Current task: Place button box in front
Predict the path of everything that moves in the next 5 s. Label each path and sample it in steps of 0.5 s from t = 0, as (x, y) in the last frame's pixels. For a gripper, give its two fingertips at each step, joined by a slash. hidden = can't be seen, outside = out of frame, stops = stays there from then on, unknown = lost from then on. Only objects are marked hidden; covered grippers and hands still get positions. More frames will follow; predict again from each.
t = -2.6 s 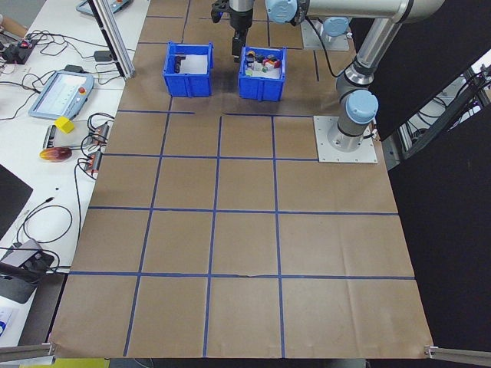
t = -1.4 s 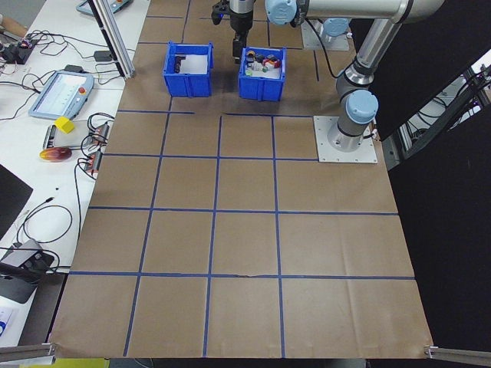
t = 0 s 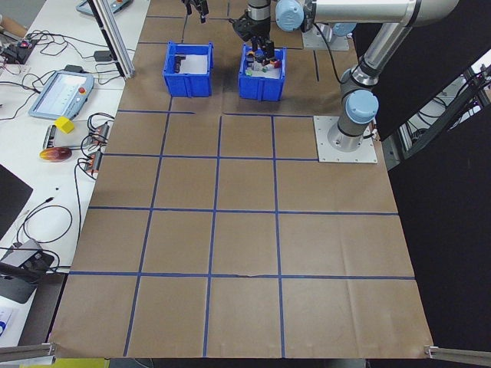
blue bin of colorful buttons: (262, 74) (262, 74) (262, 74) (262, 74) (262, 74) (261, 73) (254, 70) (227, 63) (210, 63) (195, 65) (190, 65)
blue bin with white liner: (188, 70) (188, 70) (188, 70) (187, 68) (183, 62) (178, 50) (175, 29) (186, 13) (199, 8) (212, 6) (221, 5)
left gripper: (189, 15)/(203, 22) (194, 33)/(209, 38) (198, 51)/(216, 54) (201, 62)/(218, 64) (201, 54)/(211, 55) (198, 41)/(203, 42) (192, 25)/(197, 25) outside outside outside outside
right gripper: (268, 64)/(255, 54) (280, 65)/(264, 57) (292, 66)/(273, 60) (299, 68)/(280, 63) (292, 68)/(281, 66) (287, 67)/(281, 66) (279, 62)/(274, 61) (254, 55)/(249, 54) (236, 55)/(230, 54) (219, 58)/(213, 56) (213, 58)/(208, 57)

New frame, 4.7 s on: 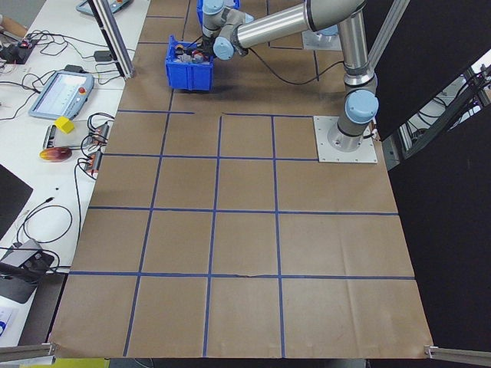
blue bin with white liner: (216, 5) (224, 5) (232, 5) (241, 12) (248, 21) (251, 29) (255, 38) (259, 47) (264, 56) (267, 60) (268, 63)
left gripper: outside outside outside outside outside outside (274, 26)/(278, 26) (278, 35)/(283, 35) (282, 44)/(287, 44) (282, 47)/(290, 48) (279, 48)/(291, 50)
right gripper: (213, 58)/(207, 57) (214, 58)/(208, 57) (215, 58)/(209, 57) (226, 57)/(213, 51) (238, 56)/(224, 46) (246, 54)/(241, 46) (251, 55)/(251, 48) (252, 58)/(253, 51) (254, 62)/(254, 54) stops

